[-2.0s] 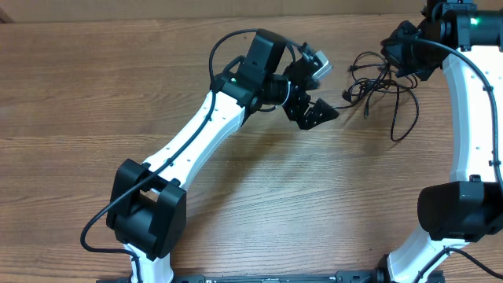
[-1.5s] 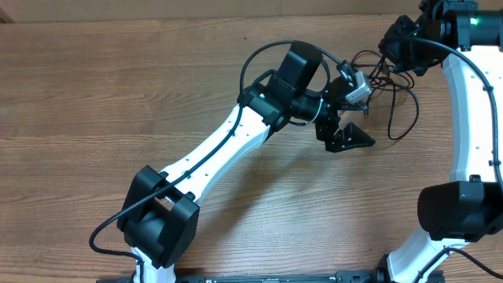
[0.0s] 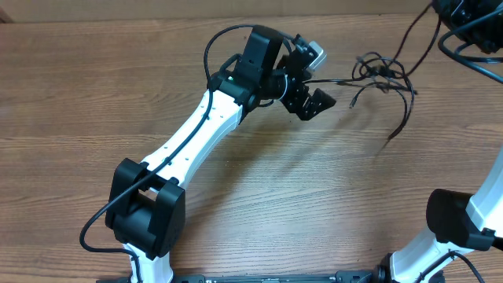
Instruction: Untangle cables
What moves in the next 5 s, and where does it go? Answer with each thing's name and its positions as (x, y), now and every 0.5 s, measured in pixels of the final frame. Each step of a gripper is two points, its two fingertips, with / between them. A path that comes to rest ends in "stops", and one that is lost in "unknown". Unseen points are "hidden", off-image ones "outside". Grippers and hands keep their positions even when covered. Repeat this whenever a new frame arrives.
tangled black cables: (387, 79) (391, 81) (379, 83) (363, 91) (361, 95) (356, 95) (348, 97) (346, 95) (362, 95) (397, 113) (421, 126)
robot's left gripper: (313, 77)/(335, 101) (340, 58)/(357, 86) (332, 66)/(354, 91) (308, 54)/(333, 78) (304, 53)/(328, 76) (303, 66)/(318, 80) (301, 76)/(301, 76) (279, 78)/(279, 78) (248, 73)/(248, 73) (231, 74)/(232, 74) (224, 66)/(255, 80)
robot's right gripper: (439, 5)/(439, 5) (436, 14)/(436, 15) (404, 18)/(404, 18) (393, 22)/(393, 22) (391, 27)/(391, 27) (378, 28)/(378, 28) (383, 31)/(383, 31) (424, 31)/(424, 31) (479, 33)/(479, 34) outside outside

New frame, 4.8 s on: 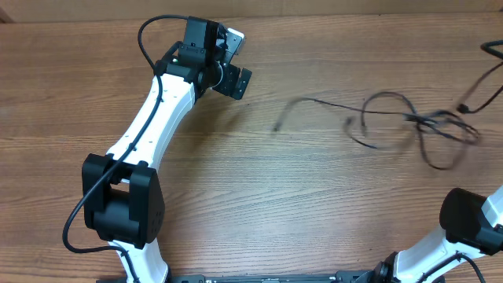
tangled black cables: (418, 123) (411, 119) (375, 113) (368, 112) (367, 114) (365, 117) (361, 120) (360, 118) (357, 120) stops
robot's left gripper: (215, 67)/(247, 81) (254, 57)/(279, 75) (303, 77)/(323, 101) (304, 85)/(326, 113) (310, 89)/(324, 122) (325, 93)/(335, 129) (314, 92)/(317, 130) (314, 113)/(314, 118) (313, 106)/(313, 106) (299, 90)/(302, 97) (296, 85)/(306, 113)
robot's right gripper: outside (481, 34)/(481, 34) (405, 22)/(406, 22) (397, 17)/(397, 17) (389, 18)/(389, 18) (370, 27)/(370, 27) (367, 33)/(367, 33) (358, 34)/(358, 34) (360, 32)/(360, 32) (368, 34)/(368, 34) (369, 33)/(369, 33)

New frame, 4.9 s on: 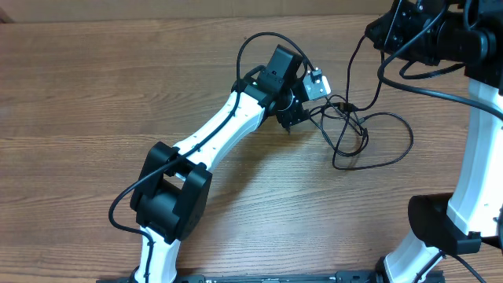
tangled black cables: (355, 122) (355, 122) (355, 122) (355, 122) (357, 121) (356, 122) (355, 123) (356, 123) (353, 118) (347, 110) (342, 101)
robot's left gripper: (295, 85)/(305, 113) (311, 84)/(317, 120) (314, 105)/(312, 140) (317, 106)/(314, 139) (323, 121)/(323, 124) (311, 109)/(312, 120) (308, 101)/(310, 126) (317, 107)/(319, 133) (320, 112)/(321, 133) (319, 118)/(319, 119) (295, 101)/(295, 101)
robot's right gripper: (369, 34)/(369, 34) (369, 32)/(369, 33) (369, 32)/(369, 32) (369, 32)/(369, 32) (369, 33)/(369, 33) (370, 35)/(370, 35) (371, 35)/(371, 35) (371, 35)/(371, 35) (371, 35)/(371, 35) (371, 35)/(371, 35) (391, 33)/(391, 33)

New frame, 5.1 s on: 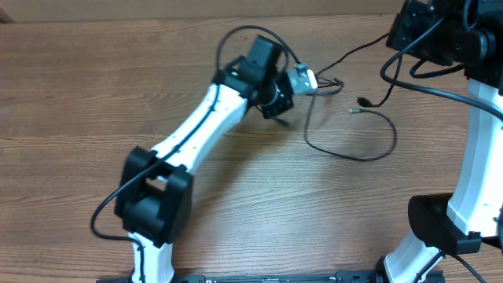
tangled black cables: (341, 100) (307, 104) (290, 101) (285, 93) (281, 93) (278, 94) (275, 96) stops
robot's left gripper: (287, 95)/(287, 96) (264, 89)/(264, 89) (234, 71)/(235, 72) (239, 70)/(239, 71) (252, 70)/(252, 70) (256, 72)/(256, 72) (254, 71)/(254, 71) (251, 72)/(251, 72) (251, 72)/(251, 72) (253, 72)/(254, 72) (249, 73)/(249, 73)
robot's right gripper: (398, 33)/(398, 33) (435, 30)/(435, 30) (491, 34)/(491, 34) (412, 47)/(441, 58) (365, 62)/(392, 64) (325, 75)/(345, 74) (287, 83)/(313, 82) (281, 95)/(306, 95) (270, 101)/(293, 101) (272, 106)/(287, 106) (292, 107)/(292, 107)

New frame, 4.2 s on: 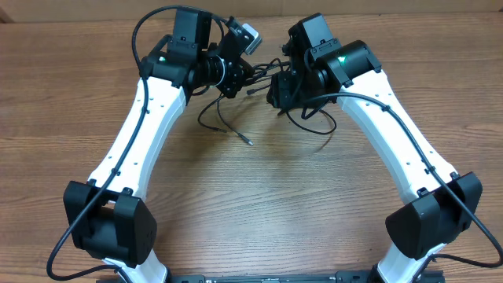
tangled black cables: (273, 96) (274, 95) (274, 94) (297, 89) (326, 91) (343, 96) (352, 95) (344, 94) stops
robot's left gripper: (253, 73)/(253, 73) (254, 73)/(254, 73) (241, 75)/(241, 75) (225, 72)/(225, 73) (197, 69)/(197, 69) (181, 68)/(183, 69) (178, 59)/(214, 71) (270, 65)/(294, 94) (310, 69)/(328, 101) (306, 84)/(323, 114) (269, 73)/(290, 102)
robot's right gripper: (271, 101)/(290, 100) (281, 110)/(282, 110) (309, 103)/(309, 103) (384, 88)/(384, 88) (429, 91)/(429, 91) (459, 98)/(459, 98) (448, 95)/(448, 95) (392, 86)/(392, 86) (389, 94)/(389, 94) (381, 97)/(381, 97) (379, 97)/(379, 97)

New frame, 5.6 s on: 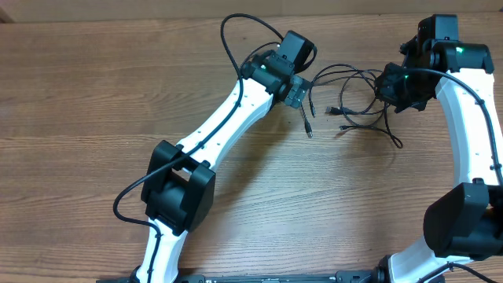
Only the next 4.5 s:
tangled black cables: (344, 94) (344, 94) (342, 95) (345, 99) (351, 104) (360, 116) (362, 121) (357, 122) (352, 123) (352, 123)
robot's left gripper: (259, 72)/(293, 88) (265, 79)/(283, 85) (262, 83)/(262, 83) (192, 78)/(192, 78) (151, 54)/(151, 54) (138, 58)/(138, 58) (112, 64)/(138, 58) (162, 48)/(202, 51) (271, 66)/(291, 98) (274, 89)/(286, 119)
robot's right gripper: (379, 97)/(379, 97) (375, 98)/(375, 98) (377, 99)/(377, 99) (400, 99)/(400, 99) (464, 113)/(464, 113) (480, 118)/(480, 118) (479, 117)/(479, 117) (461, 110)/(461, 110) (437, 102)/(437, 102) (435, 105)/(435, 105)

